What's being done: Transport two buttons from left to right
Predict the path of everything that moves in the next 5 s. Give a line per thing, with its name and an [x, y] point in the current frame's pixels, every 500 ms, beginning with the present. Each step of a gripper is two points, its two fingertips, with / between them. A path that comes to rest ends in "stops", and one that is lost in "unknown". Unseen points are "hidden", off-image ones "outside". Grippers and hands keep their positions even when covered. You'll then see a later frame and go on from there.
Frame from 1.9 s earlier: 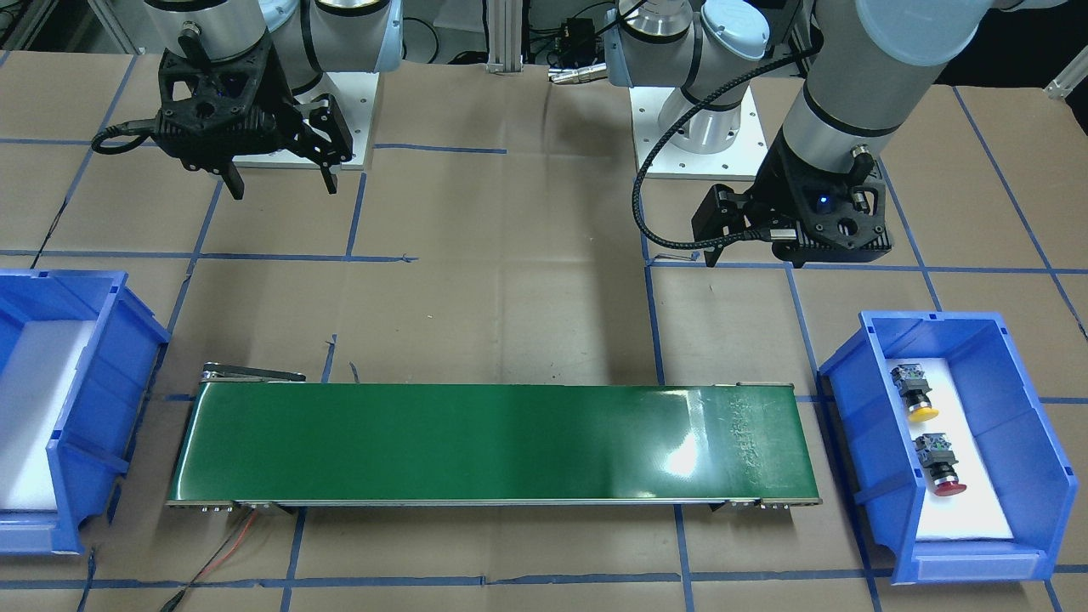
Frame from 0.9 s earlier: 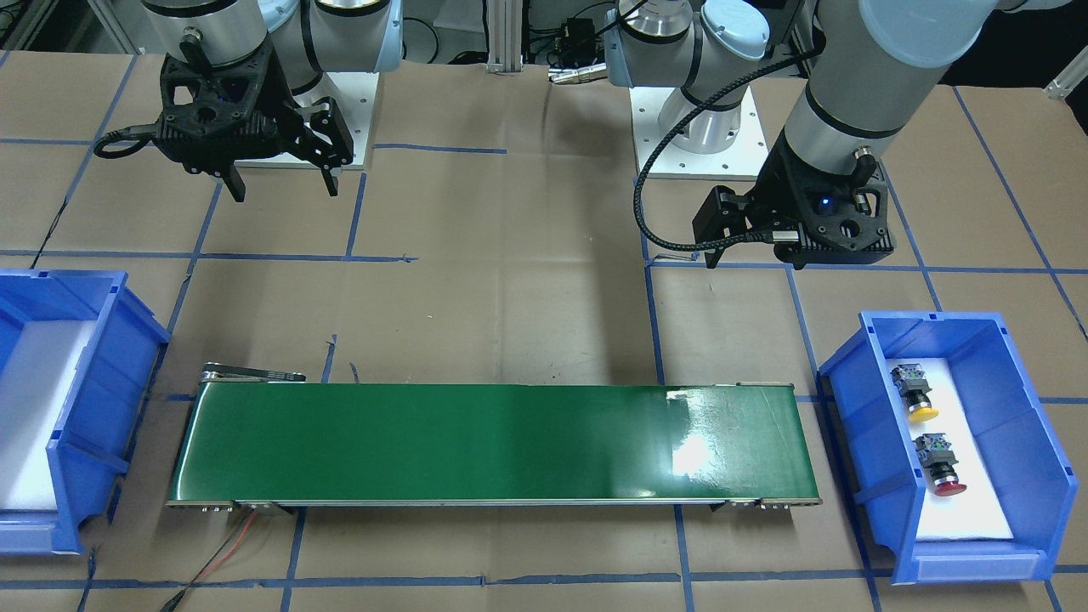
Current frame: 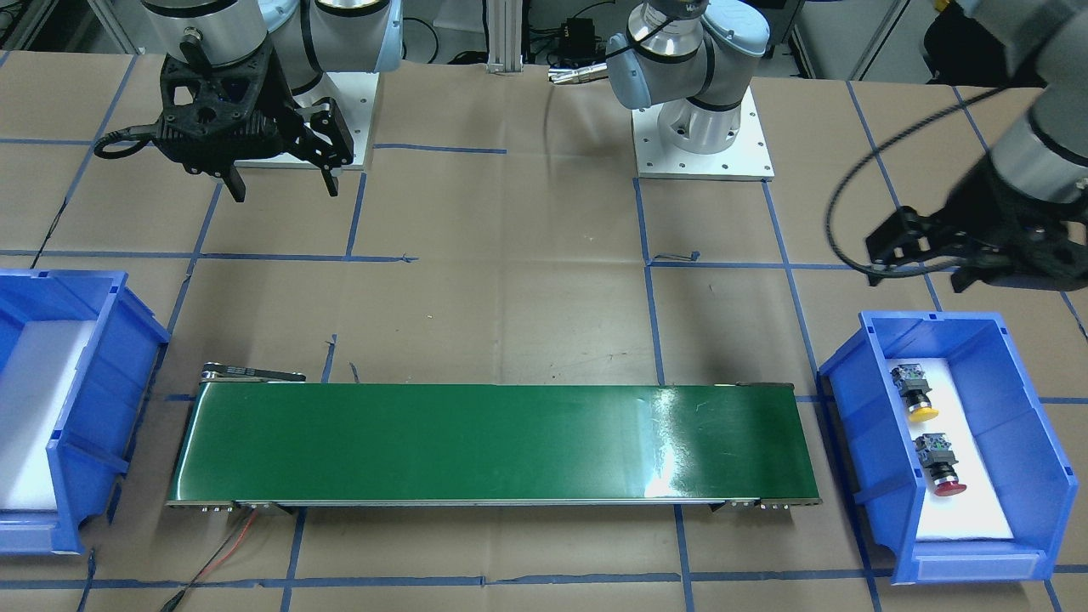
yellow push button: [915, 393] [915, 393] [915, 393] [915, 393] [915, 393] [915, 393] [928, 391] [974, 384] [945, 383] [904, 384] [855, 390]
robot's left gripper: [951, 286]/[874, 280] [1031, 312]/[960, 308] [1017, 349]/[951, 345] [983, 371]/[920, 368] [944, 384]/[886, 381] [934, 385]/[879, 384] [927, 390]/[900, 390] [974, 385]/[946, 385] [1023, 348]/[993, 347] [985, 352]/[953, 350] [842, 382]/[808, 381]

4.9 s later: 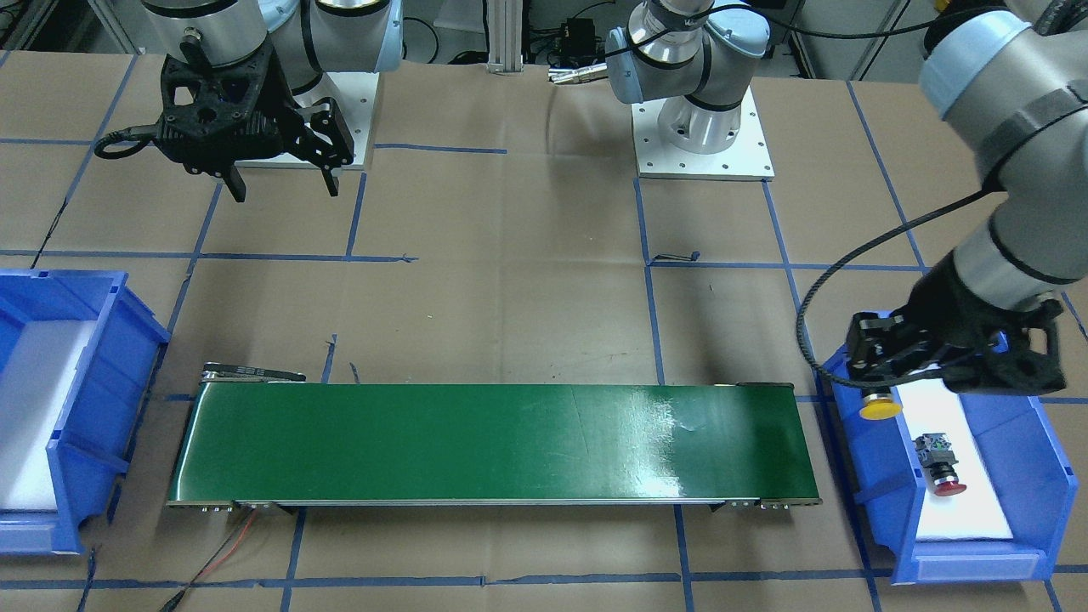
yellow push button: [874, 384] [810, 406] [746, 427] [715, 435] [697, 436] [681, 437] [664, 437] [645, 437] [627, 437] [609, 437] [592, 437]
robot's left gripper: [885, 375]/[851, 373] [769, 397]/[737, 395] [742, 424]/[712, 423] [760, 428]/[707, 426] [810, 406]/[734, 404] [865, 389]/[784, 387] [979, 393]/[900, 389] [1033, 403]/[960, 396] [1027, 440]/[958, 432] [994, 470]/[931, 464] [971, 471]/[911, 465]

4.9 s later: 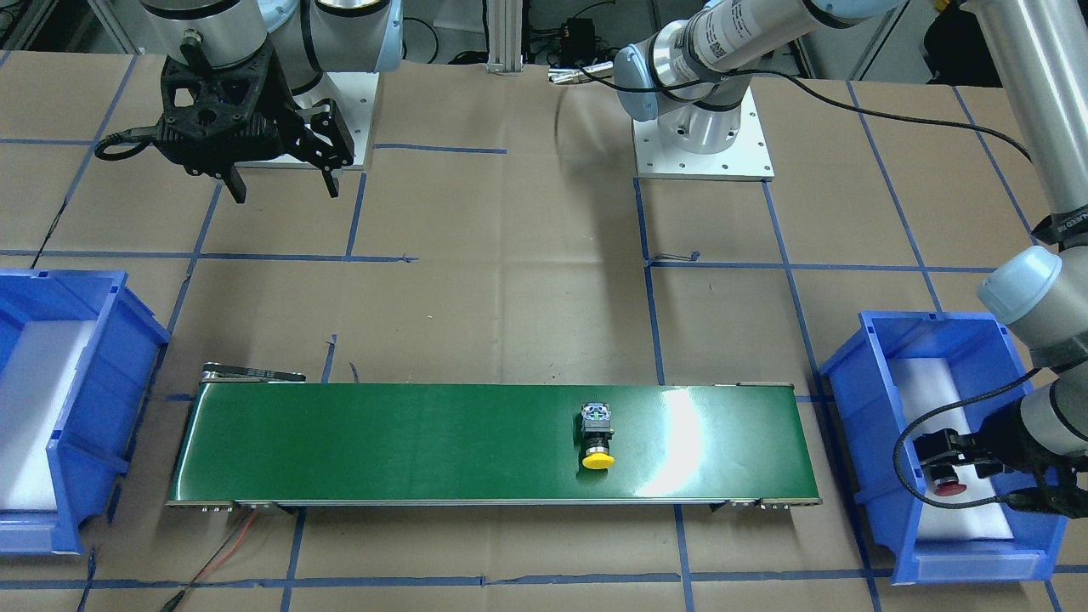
yellow push button: [597, 437] [579, 437] [561, 437] [543, 437] [524, 437] [506, 437] [488, 437] [470, 437] [451, 437] [432, 437] [413, 437]
red push button: [938, 464] [949, 463] [959, 462] [969, 456] [983, 421] [953, 402] [864, 402] [801, 408] [775, 419] [749, 430] [728, 435]
robot's left gripper: [975, 472]/[914, 465] [968, 470]/[910, 465] [951, 470]/[925, 469] [983, 460]/[955, 459] [1012, 429]/[982, 428] [974, 400]/[943, 400] [883, 400]/[852, 401] [799, 413]/[770, 414] [774, 434]/[747, 435] [796, 437]/[744, 438] [804, 389]/[732, 393]

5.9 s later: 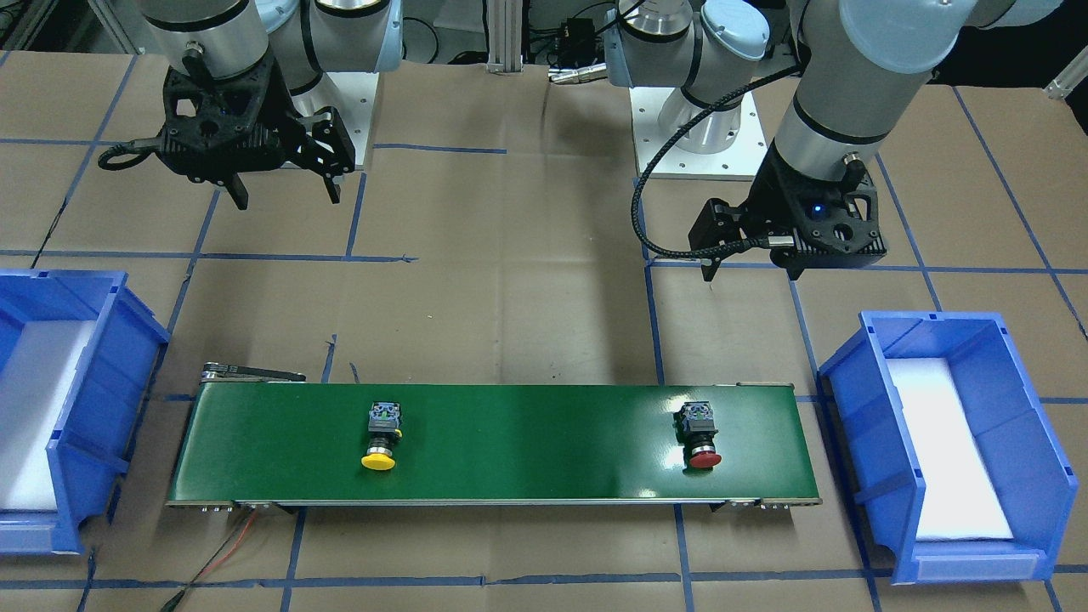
yellow push button: [383, 437] [363, 437] [343, 437] [324, 437] [308, 438] [276, 437] [189, 420] [25, 371] [15, 361] [32, 357] [48, 354]
red push button: [699, 435] [681, 436] [663, 436] [645, 437] [628, 437] [610, 437] [592, 437] [574, 437] [556, 437] [539, 437] [522, 437]
robot's right gripper: [334, 199]/[249, 204] [332, 277]/[248, 282] [334, 364]/[252, 369] [342, 409]/[266, 414] [335, 430]/[265, 433] [310, 434]/[273, 435] [228, 421]/[194, 420] [61, 368]/[23, 369] [2, 337]/outside [32, 340]/[0, 347] [68, 350]/[40, 356]

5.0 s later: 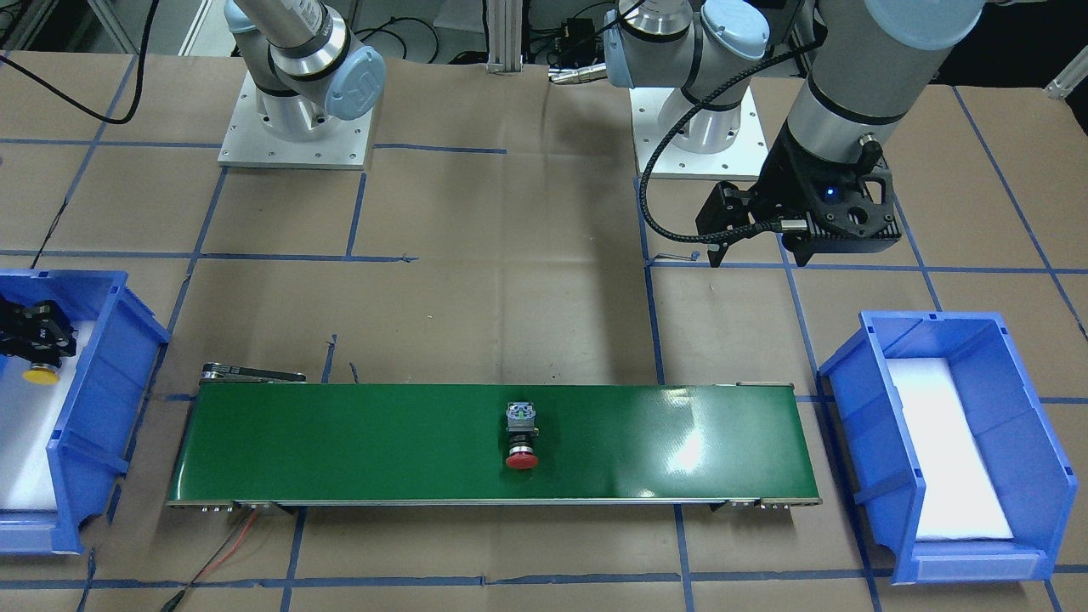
red push button: [522, 437] [503, 437] [485, 437] [467, 437] [449, 437] [431, 437] [413, 437] [395, 437] [377, 437] [360, 437] [344, 437]
robot's right gripper: [68, 350]/[40, 356] [94, 346]/[54, 356] [70, 345]/[2, 357] [18, 355]/outside [70, 359]/outside [230, 338]/[143, 326] [311, 329]/[228, 319] [318, 340]/[237, 330] [330, 377]/[256, 369] [353, 414]/[284, 406] [365, 428]/[301, 421]

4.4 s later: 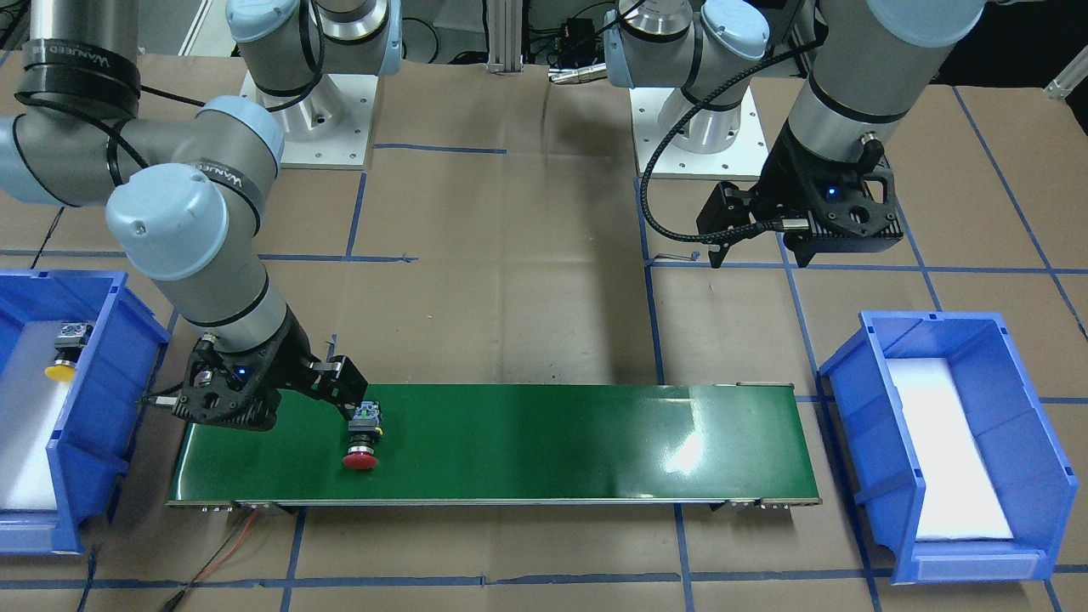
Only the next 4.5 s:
red push button: [362, 437] [346, 437] [330, 437] [254, 425] [63, 393] hidden hidden hidden hidden [31, 439]
robot's right gripper: [347, 410]/[278, 402] [365, 427]/[299, 419] [364, 430]/[308, 425] [291, 423]/[257, 420] [114, 378]/[74, 376] outside outside [18, 430]/outside [43, 434]/[11, 437] [54, 429]/[21, 433]

